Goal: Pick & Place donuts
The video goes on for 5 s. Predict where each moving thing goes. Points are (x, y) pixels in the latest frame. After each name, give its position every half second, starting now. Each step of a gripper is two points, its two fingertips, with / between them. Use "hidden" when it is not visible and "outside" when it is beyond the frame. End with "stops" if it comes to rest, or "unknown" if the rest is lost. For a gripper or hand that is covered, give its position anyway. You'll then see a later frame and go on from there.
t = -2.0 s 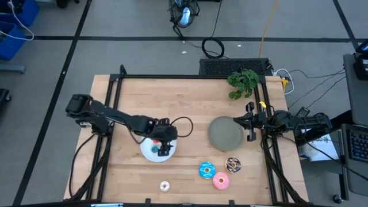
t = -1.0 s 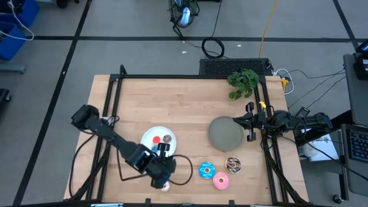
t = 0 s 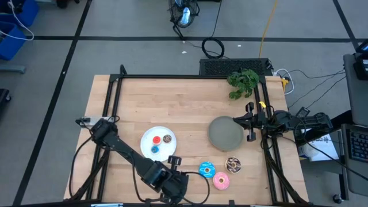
robot's left gripper: (180, 179)/(180, 179) (169, 186)/(169, 186) (171, 181)/(168, 191) (170, 180)/(164, 193) (168, 181)/(163, 193) (169, 182)/(164, 195) (166, 184)/(164, 190) (171, 174)/(169, 180) (167, 147)/(167, 154) (173, 148)/(172, 154) (168, 147)/(168, 152)

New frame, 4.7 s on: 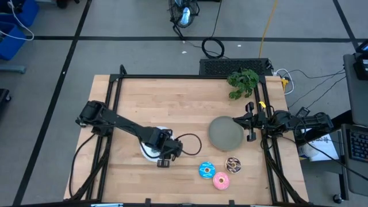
robot's left gripper: (171, 148)/(171, 153) (169, 145)/(168, 151) (167, 144)/(167, 149) (169, 141)/(168, 152) (168, 147)/(166, 153) (165, 125)/(165, 125) (156, 117)/(156, 117) (152, 121)/(152, 121) (151, 120)/(151, 121) (151, 116)/(151, 118) (150, 115)/(151, 117)
robot's right gripper: (233, 119)/(233, 119) (233, 119)/(233, 119) (233, 119)/(233, 119) (233, 119)/(233, 119) (233, 119)/(233, 119) (233, 120)/(233, 120) (233, 120)/(233, 120) (231, 121)/(231, 121) (233, 118)/(233, 118) (224, 134)/(224, 134) (231, 150)/(231, 150)

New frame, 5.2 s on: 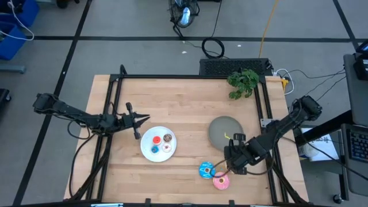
large chocolate donut: hidden hidden hidden hidden hidden (229, 144) (228, 140) (227, 133) (226, 126) stops
robot's right gripper: (232, 155)/(232, 155) (230, 165)/(230, 159) (232, 167)/(231, 159) (232, 166)/(231, 158) (229, 163)/(229, 162) (230, 152)/(230, 151) (227, 124)/(227, 124) (226, 122)/(226, 121) (225, 123)/(225, 122) (227, 122)/(228, 116) (228, 125)/(230, 118)

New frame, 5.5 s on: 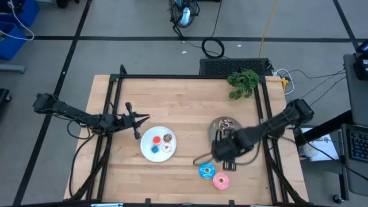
large pink donut: (221, 181) (221, 181) (221, 181) (221, 181) (221, 179) (223, 174) (231, 141) (233, 137) (233, 136) (234, 138) (235, 139)
robot's right gripper: (224, 156)/(224, 150) (215, 175)/(215, 172) (223, 174)/(222, 168) (222, 179)/(220, 169) (223, 180)/(221, 170) (224, 172)/(224, 170) (231, 138)/(231, 137) (234, 134)/(234, 133) (233, 133)/(233, 133) (232, 136)/(232, 135) (235, 138)/(236, 132)

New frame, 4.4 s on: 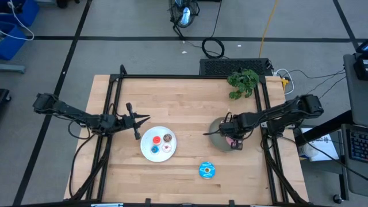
large blue donut: (207, 170) (207, 170) (207, 170) (207, 170) (207, 170) (207, 170) (207, 170) (207, 170) (207, 169) (206, 168) (208, 160)
robot's right gripper: (233, 136)/(233, 135) (234, 138)/(234, 132) (235, 139)/(236, 131) (231, 138)/(232, 130) (214, 152)/(213, 150) (205, 159)/(205, 158) (204, 173)/(202, 161) (204, 172)/(202, 160) (205, 171)/(204, 160) (204, 169)/(203, 163) (203, 160)/(203, 158)

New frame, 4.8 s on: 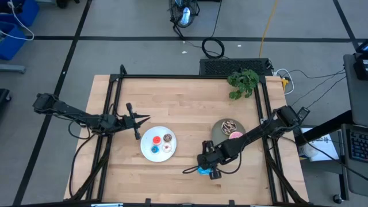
large blue donut: (205, 167) (212, 149) (218, 134) (222, 133) (223, 136) stops
robot's right gripper: (203, 165)/(202, 165) (208, 141)/(208, 140) (219, 129)/(219, 128) (224, 131)/(224, 130) (223, 136)/(223, 135) (222, 137)/(222, 129) (222, 137)/(223, 128) (219, 130)/(219, 123) (229, 126)/(229, 126) (235, 122)/(235, 122) (234, 124)/(234, 124)

